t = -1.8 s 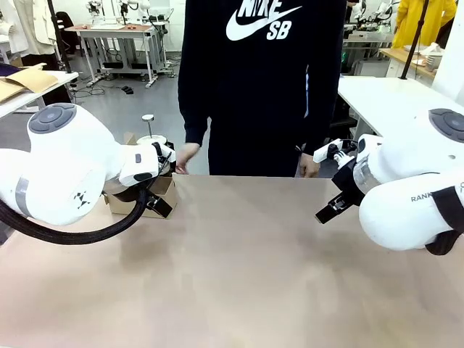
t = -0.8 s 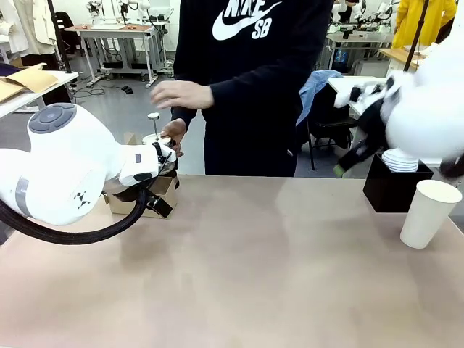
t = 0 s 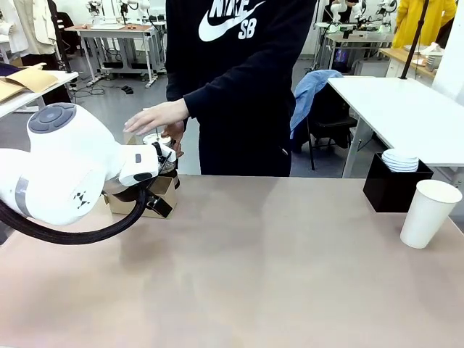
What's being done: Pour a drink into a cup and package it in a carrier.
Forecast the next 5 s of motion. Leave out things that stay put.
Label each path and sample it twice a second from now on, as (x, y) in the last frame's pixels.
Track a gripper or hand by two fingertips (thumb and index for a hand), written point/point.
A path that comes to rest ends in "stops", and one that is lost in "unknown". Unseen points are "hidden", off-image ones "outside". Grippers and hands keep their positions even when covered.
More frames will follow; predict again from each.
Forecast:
glass French press: (162, 161) (162, 161) (162, 161) (162, 161) (162, 161) (162, 161) (164, 160) (168, 152) (160, 101) (161, 94) (165, 100)
tall white paper cup: (428, 214) (428, 214) (428, 214) (428, 214) (428, 214) (428, 214) (428, 214) (422, 212) (421, 211) (419, 195) (376, 161)
hand on the left: (162, 135)/(173, 146) (162, 135)/(173, 146) (162, 136)/(173, 147) (162, 136)/(173, 147) (162, 136)/(173, 147) (163, 136)/(173, 147) (165, 136)/(174, 148) (170, 127)/(179, 138) (162, 74)/(170, 84) (154, 65)/(160, 76) (155, 69)/(157, 79)
hand on the right: (142, 128)/(124, 129) (144, 133)/(126, 130) (149, 138)/(132, 136) (149, 139)/(133, 136) (150, 140)/(134, 137) (151, 140)/(135, 138) (152, 140)/(136, 138) (157, 134)/(143, 131) (152, 73)/(138, 70) (155, 62)/(140, 59) (160, 68)/(146, 65)
robot's right gripper: outside outside outside outside (463, 198)/outside (446, 200)/(453, 220) (426, 205)/(433, 224) (404, 205)/(409, 221) (404, 205)/(410, 221) (406, 184)/(410, 199) (363, 142)/(360, 153)

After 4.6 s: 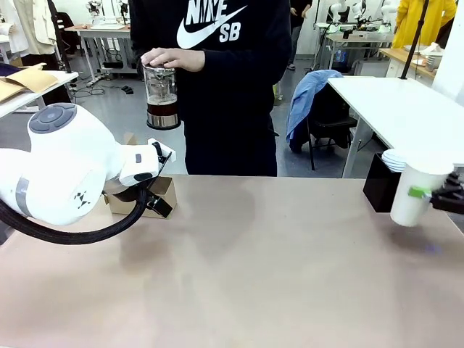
glass French press: (162, 96) (166, 102) (193, 99) (219, 97) (237, 101) (252, 111) (257, 115) (260, 117) (261, 118) (262, 114) (264, 111)
tall white paper cup: (419, 191) (365, 154) (319, 155) (289, 160) stops
hand on the left: (152, 66)/(159, 78) (155, 70)/(157, 80) (183, 69)/(183, 82) (209, 69)/(209, 84) (228, 71)/(224, 87) (245, 81)/(241, 96) (255, 85)/(251, 99) (262, 87)/(258, 100) (269, 86)/(265, 100) (275, 80)/(270, 96) (279, 77)/(274, 94)
hand on the right: (157, 63)/(141, 60) (161, 69)/(147, 66) (195, 66)/(182, 62) (225, 64)/(211, 58) (233, 61)/(237, 62) (245, 68)/(261, 75) (254, 73)/(273, 85) (263, 77)/(283, 94) (269, 80)/(290, 100) (273, 80)/(294, 101) (275, 80)/(297, 102)
robot's right gripper: (404, 173)/(406, 188) (349, 138)/(346, 149) (299, 137)/(291, 144) (283, 149)/(274, 157) stops

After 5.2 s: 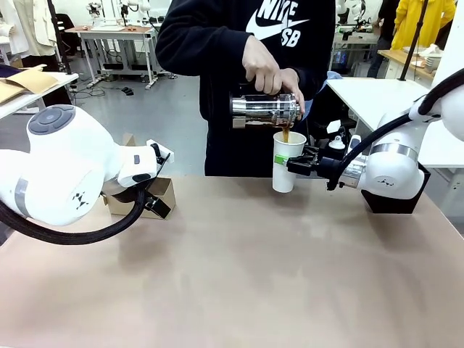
glass French press: (265, 110) (265, 110) (265, 115) (252, 126) (190, 145) (157, 158) (151, 160) stops
hand on the left: (281, 77)/(275, 94) (281, 77)/(275, 93) (271, 82)/(266, 98) (242, 98)/(239, 111) (183, 115)/(178, 129) (155, 130)/(162, 142) (168, 149)/(171, 159) (191, 169)/(186, 176) (215, 174)/(214, 183) (239, 176)/(246, 187) (264, 178)/(278, 191)
hand on the right: (276, 80)/(298, 102) (277, 80)/(298, 101) (267, 77)/(288, 96) (239, 78)/(252, 93) (189, 102)/(181, 115) (158, 125)/(144, 132) (236, 127)/(235, 130) (341, 125)/(358, 123) (338, 126)/(354, 126) (308, 127)/(320, 131) (278, 129)/(285, 136)

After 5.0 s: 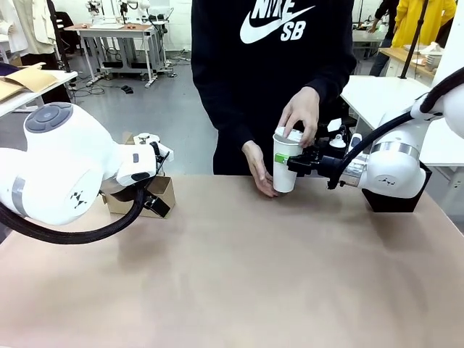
glass French press: (151, 160) (151, 160) (151, 160) (151, 160) (151, 160) (151, 160) (162, 155) (219, 142) (277, 129) (320, 115) (337, 87)
tall white paper cup: (287, 162) (288, 162) (288, 162) (289, 162) (289, 162) (290, 161) (307, 132) (339, 73) (348, 54) stops
white plastic cup lid: (291, 134) (291, 136) (291, 137) (291, 138) (291, 138) (292, 137) (310, 105) (347, 36) (358, 12) stops
hand on the left: (264, 178)/(278, 191) (262, 176)/(273, 186) (261, 174)/(269, 180) (260, 171)/(265, 175) (178, 165)/(182, 172) (154, 142)/(164, 151) (161, 129)/(171, 141) (214, 116)/(217, 130) (264, 106)/(266, 121) (302, 95)/(308, 110) (325, 73)/(328, 84)
hand on the right: (278, 129)/(285, 136) (288, 131)/(295, 138) (298, 132)/(305, 140) (308, 134)/(315, 142) outside outside outside (303, 163)/(307, 169) outside outside outside
robot's right gripper: (283, 149)/(275, 157) (284, 150)/(275, 157) (285, 149)/(276, 157) (284, 150)/(276, 157) (284, 150)/(276, 157) (284, 150)/(276, 158) (304, 114)/(296, 121) (338, 47)/(335, 52) (337, 36)/(338, 39) stops

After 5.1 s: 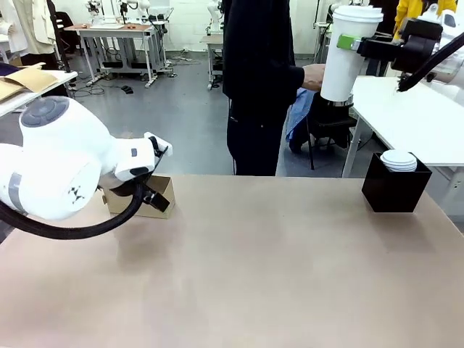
glass French press: (341, 81) (358, 73) (376, 73) (385, 75) (399, 79) (411, 86) (416, 89) stops
brown cardboard cup carrier: (138, 188) (138, 188) (138, 188) (138, 188) (138, 188) (138, 188) (138, 188) (138, 188) (140, 183) (162, 173) (206, 200)
white lidded paper cup: hidden (117, 178) (117, 178) (117, 178) (117, 178) (117, 178) (117, 177) (117, 176) (117, 169) (135, 158) (180, 184)
hand on the left: (329, 68)/(332, 79) outside (377, 64)/(378, 73) (381, 64)/(382, 73) (394, 68)/(393, 78) (404, 75)/(401, 84) (402, 81)/(400, 90) (395, 86)/(393, 95) (369, 100)/(369, 108) (320, 131)/(326, 135) (333, 132)/(340, 134)
robot's left gripper: (167, 211)/(144, 195) (152, 166)/(123, 153) (142, 125)/(107, 115) (146, 135)/(114, 129) (146, 147)/(115, 142) (136, 150)/(131, 149) (136, 151)/(130, 150) (133, 151)/(132, 151) (136, 142)/(135, 142) (150, 119)/(149, 119) (210, 154)/(209, 154)

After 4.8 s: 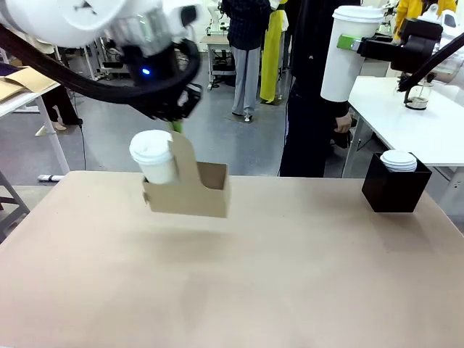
tall white paper cup: (348, 55) (348, 55) (348, 55) (348, 55) (346, 59) (337, 77) (318, 100) (292, 125) (296, 131) (284, 158) (273, 178)
white plastic cup lid: (358, 14) (358, 14) (358, 14) (358, 14) (357, 18) (349, 39) (329, 65) (299, 92) (303, 98) (289, 125) (276, 144)
brown cardboard cup carrier: (186, 183) (236, 225) (243, 236) stops
white lidded paper cup: (159, 166) (211, 210) (220, 224) (222, 228) stops
hand on the left: (336, 130)/(344, 132) (329, 134)/(336, 137) (333, 133)/(339, 135) (331, 133)/(337, 135) (332, 132)/(338, 134) outside outside outside (228, 126)/(226, 134) (226, 129)/(225, 136) (224, 137)/(223, 144)
robot's left gripper: (186, 135)/(185, 135) (235, 178)/(234, 178) (248, 195)/(247, 195) (251, 198)/(250, 198) (269, 196)/(233, 195) (268, 171)/(224, 170) (207, 156)/(170, 143) (160, 174)/(131, 156) (154, 179)/(126, 161) (116, 177)/(94, 154) (101, 174)/(85, 150)
robot's right gripper: (339, 36)/(338, 39) (339, 37)/(338, 39) (339, 37)/(338, 39) (339, 37)/(338, 39) (339, 37)/(338, 39) (333, 49)/(336, 53) (305, 78)/(314, 90) (277, 102)/(292, 120) (281, 106)/(297, 123) (264, 135)/(285, 151) (251, 159)/(275, 175)

